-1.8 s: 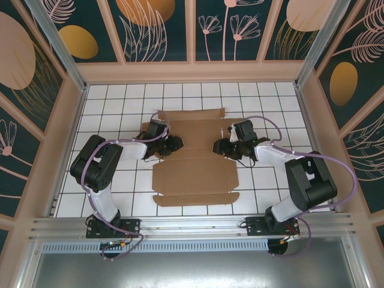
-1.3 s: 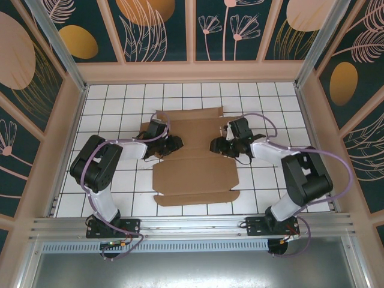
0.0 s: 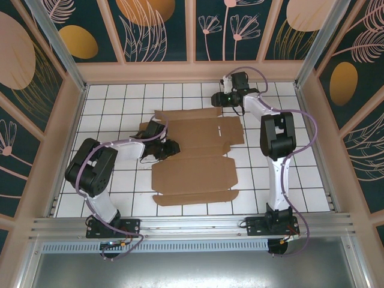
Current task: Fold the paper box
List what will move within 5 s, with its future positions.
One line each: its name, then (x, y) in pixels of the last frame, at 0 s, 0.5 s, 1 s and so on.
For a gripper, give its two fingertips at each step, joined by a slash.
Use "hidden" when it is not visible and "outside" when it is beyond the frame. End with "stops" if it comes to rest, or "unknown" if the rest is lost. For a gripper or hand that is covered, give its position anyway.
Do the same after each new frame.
brown cardboard box: (193, 155) (189, 151) (184, 146) (182, 143) (182, 143) (182, 143) (176, 143) (171, 142) (172, 141) (171, 143) (170, 144)
robot's left gripper: (174, 153)/(179, 151) (174, 144)/(180, 142) (168, 136)/(173, 134) (167, 132)/(172, 130) (167, 144)/(171, 141) (168, 147)/(172, 145) (168, 147)/(172, 145) (173, 113)/(180, 109) (179, 107)/(187, 102) (184, 109)/(192, 103) (186, 109)/(193, 104)
robot's right gripper: (213, 101)/(221, 101) (192, 97)/(194, 97) (204, 126)/(204, 126) (199, 129)/(206, 128) (213, 104)/(225, 102) (210, 116)/(217, 116) (209, 118)/(210, 118) (204, 119)/(204, 118) (202, 116)/(203, 116) (201, 117)/(202, 117) (199, 117)/(199, 117)

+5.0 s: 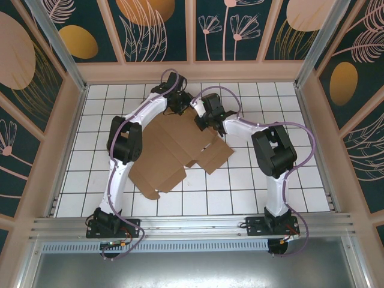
brown cardboard box: (170, 144) (171, 142) (171, 141) (175, 139) (178, 135) (180, 133) (180, 132) (181, 132) (180, 132) (179, 134) (177, 133)
robot's left gripper: (186, 109)/(193, 104) (190, 107)/(191, 106) (191, 106)/(191, 106) (189, 103)/(189, 103) (184, 100)/(184, 100) (176, 93)/(176, 93) (171, 102)/(172, 101) (170, 104)/(170, 104) (166, 102)/(166, 102) (165, 107)/(165, 107) (162, 107)/(162, 107)
robot's right gripper: (199, 117)/(199, 117) (200, 116)/(200, 116) (196, 109)/(203, 104) (168, 159)/(169, 159) (174, 162)/(174, 162) (194, 149)/(195, 149) (201, 144)/(201, 144) (186, 140)/(189, 138) (181, 154)/(181, 154) (200, 150)/(200, 150) (194, 151)/(197, 149)

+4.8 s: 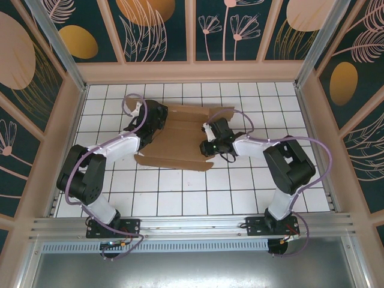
brown cardboard box: (178, 134) (175, 133) (173, 133) (175, 139) (174, 143) stops
robot's left gripper: (164, 108)/(164, 108) (162, 106)/(162, 106) (161, 105)/(161, 105) (161, 111)/(161, 111) (161, 115)/(161, 115) stops
robot's right gripper: (202, 149)/(204, 149) (177, 156)/(179, 155) (177, 162)/(178, 162) (183, 169)/(184, 169) (183, 168)/(184, 167) (192, 132)/(200, 130) (202, 114)/(211, 117) (196, 117)/(205, 121) (197, 117)/(204, 121) (219, 135)/(219, 135) (215, 141)/(215, 141)

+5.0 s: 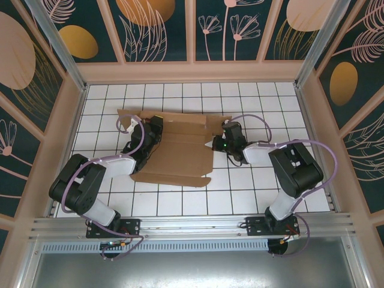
robot's right gripper: (215, 141)/(215, 141) (207, 135)/(207, 135) (200, 138)/(201, 138) (227, 114)/(232, 114) (226, 121)/(239, 113) (222, 115)/(233, 104) (220, 118)/(228, 107) (219, 115)/(221, 113) (218, 118)/(218, 118) (220, 127)/(220, 127) (208, 130)/(210, 130)

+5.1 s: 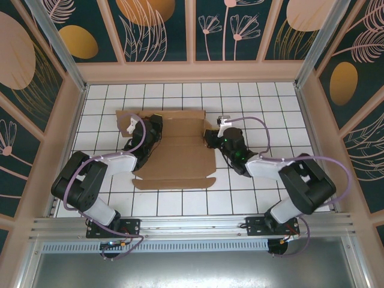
robot's right gripper: (207, 129)/(209, 129) (200, 133)/(209, 127) (242, 108)/(250, 108) (212, 135)/(216, 131) (202, 138)/(209, 130) (201, 130)/(210, 123) (200, 125)/(206, 120) (204, 119)/(206, 118) (205, 115)/(206, 114) (204, 119)/(213, 116) (204, 123)/(212, 120)

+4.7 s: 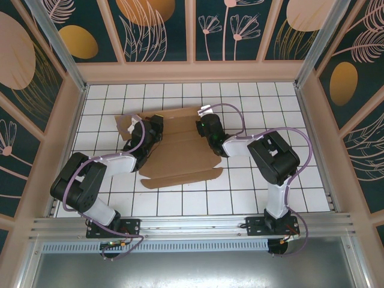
brown cardboard box: (174, 145) (176, 144) (178, 143) (184, 143) (187, 143) (188, 144) (188, 144) (188, 145) (189, 145) stops
robot's left gripper: (162, 117)/(162, 117) (162, 117)/(162, 117) (162, 123)/(163, 116) (148, 130)/(155, 124) (155, 111)/(163, 107) (153, 115)/(162, 112) (151, 113)/(160, 110) (160, 116)/(165, 113) (163, 116)/(164, 115) (165, 116)/(165, 116) (159, 121)/(162, 118)
robot's right gripper: (202, 120)/(211, 117) (206, 122)/(209, 121) (207, 119)/(208, 119) (216, 121)/(217, 121) (221, 125)/(222, 125) (221, 125)/(222, 125) (221, 126)/(222, 125) (220, 126)/(221, 125) (220, 125)/(221, 125) (222, 125)/(223, 125) (224, 125)/(225, 125)

